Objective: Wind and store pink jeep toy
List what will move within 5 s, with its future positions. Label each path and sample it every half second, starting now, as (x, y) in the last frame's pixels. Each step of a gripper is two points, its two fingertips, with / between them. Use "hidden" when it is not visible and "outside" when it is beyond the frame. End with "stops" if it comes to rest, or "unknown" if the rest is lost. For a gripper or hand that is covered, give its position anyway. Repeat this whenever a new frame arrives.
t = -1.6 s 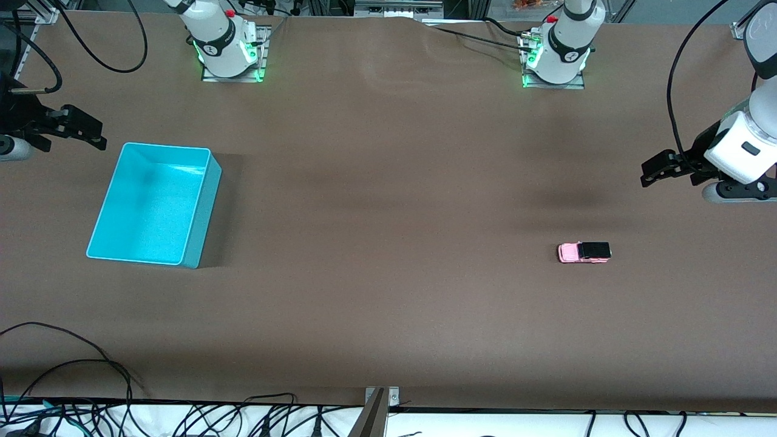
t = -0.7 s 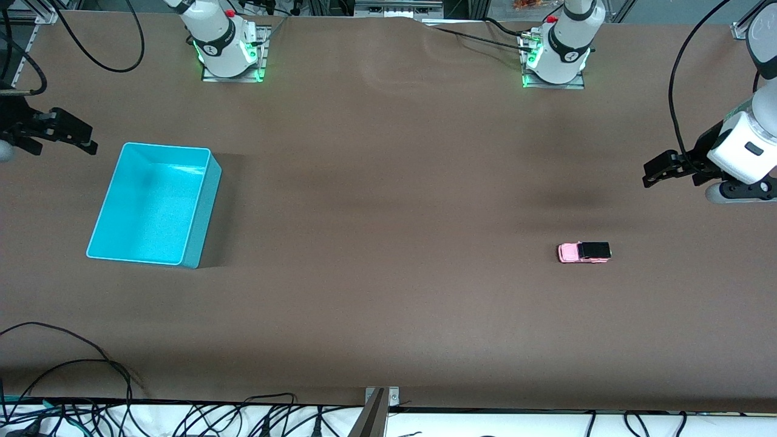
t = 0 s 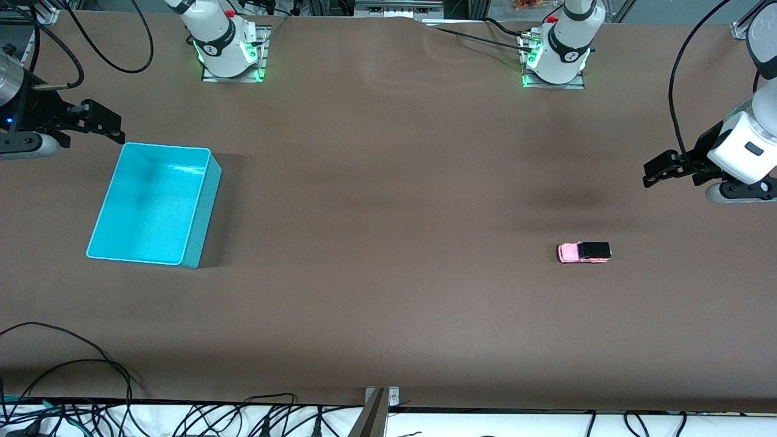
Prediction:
robot's left gripper: (647, 182)/(693, 181) (647, 182)/(693, 181) (647, 182)/(693, 181) (647, 182)/(693, 181) (647, 182)/(693, 181) (647, 182)/(693, 181) (647, 182)/(693, 181) (646, 183)/(692, 181) (639, 191)/(682, 186) (620, 222)/(650, 198) (617, 258)/(623, 223)

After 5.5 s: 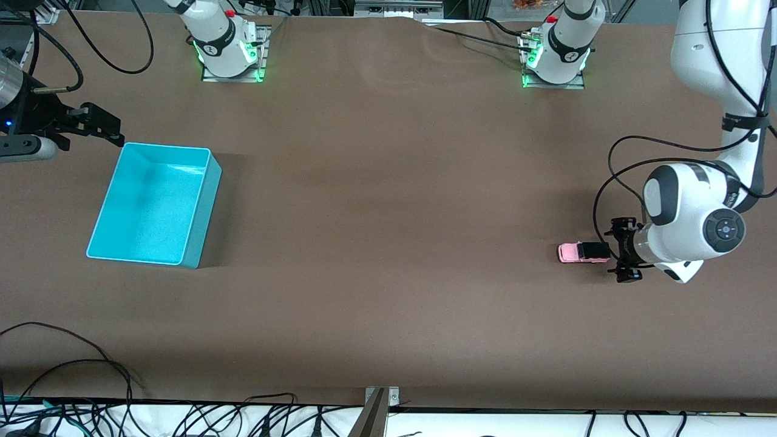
pink toy jeep with black roof: (584, 252) (584, 252) (579, 252) (564, 249) (523, 234) (527, 232) (562, 235) (595, 236) (611, 235) (596, 235) (552, 235)
robot's left gripper: (609, 270)/(606, 236) (595, 264)/(591, 233) (590, 258)/(588, 241) (571, 258)/(569, 241) (524, 239)/(523, 223) (526, 239)/(524, 223) (557, 241)/(555, 225) (609, 244)/(608, 228) (621, 248)/(619, 226) (647, 248)/(647, 213) (687, 245)/(696, 208)
robot's right gripper: (70, 146)/(120, 142) (65, 145)/(116, 141) (62, 153)/(113, 149) (47, 151)/(101, 149) (35, 151)/(91, 150) (38, 151)/(94, 151) stops

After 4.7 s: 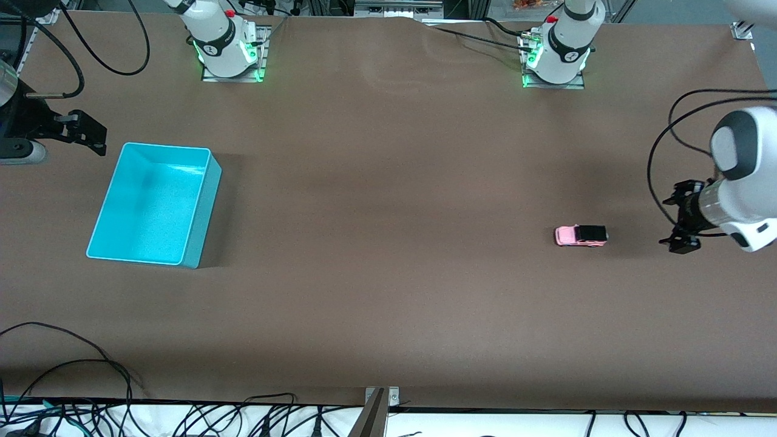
pink toy jeep with black roof: (582, 235) (532, 234) (466, 233) (395, 231) (324, 228) (272, 227) (249, 225) (231, 225) stops
robot's left gripper: (664, 241)/(667, 204) (694, 251)/(710, 216) (682, 240)/(724, 226) (666, 201)/(712, 195) (665, 181)/(709, 174) stops
robot's right gripper: (45, 152)/(101, 151) (43, 153)/(99, 151) (45, 152)/(100, 151) (71, 154)/(122, 149) (77, 156)/(126, 151) (87, 160)/(135, 155) (116, 169)/(159, 166) (169, 180)/(206, 182) (191, 189)/(223, 196) (216, 190)/(237, 211) (221, 189)/(234, 216)

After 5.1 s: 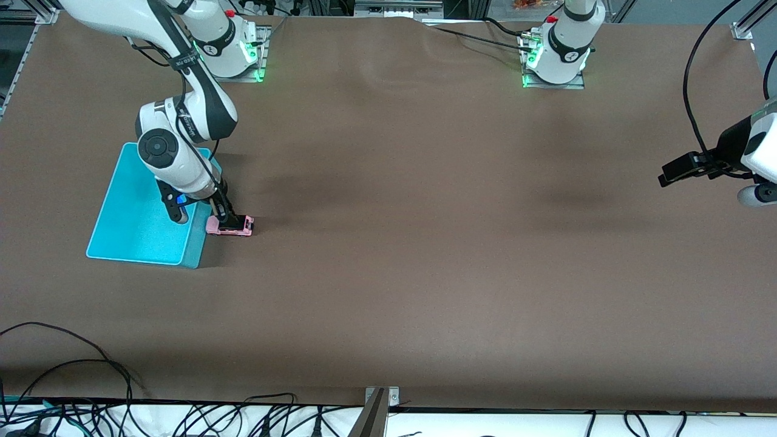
pink toy jeep with black roof: (231, 225) (231, 225) (231, 225) (231, 227) (222, 235) (209, 239) (192, 229) (175, 208) (153, 195) stops
robot's right gripper: (223, 190)/(234, 218) (225, 197)/(233, 226) (230, 210)/(236, 238) (232, 217)/(237, 240) (229, 225)/(232, 241) (210, 233)/(211, 249) (195, 219)/(203, 235) (170, 197)/(184, 210) (142, 186)/(160, 194) (145, 182)/(163, 188) (141, 180)/(159, 184)

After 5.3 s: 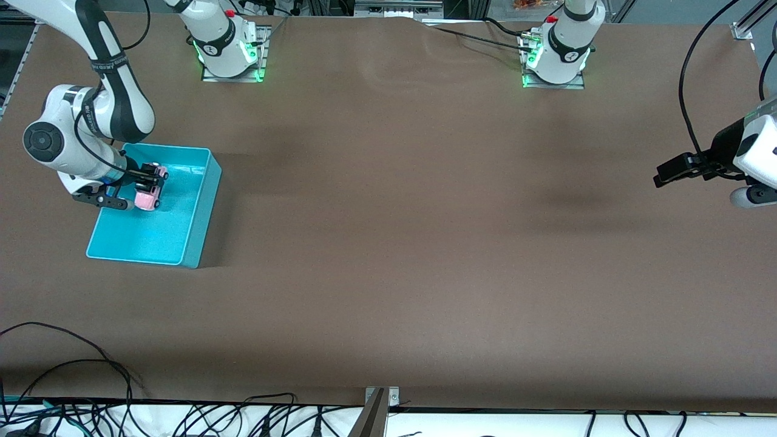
robot's right gripper: (142, 180)/(159, 184) (147, 182)/(164, 185) (134, 180)/(165, 187) (128, 181)/(158, 195) (150, 187)/(171, 210) (140, 198)/(157, 223) (108, 180)/(137, 201) (48, 139)/(88, 152) (21, 125)/(66, 124) (37, 124)/(83, 120) (39, 124)/(89, 120)

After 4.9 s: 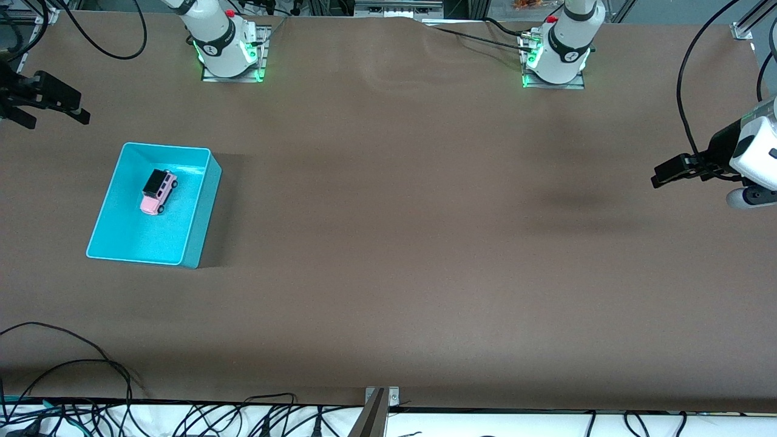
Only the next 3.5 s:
robot's right gripper: (37, 124)/(87, 120) (31, 128)/(82, 125) (31, 140)/(83, 137) (33, 145)/(83, 143) (44, 139)/(93, 136) (44, 137)/(93, 134) (48, 131)/(96, 129) (47, 130)/(95, 128)

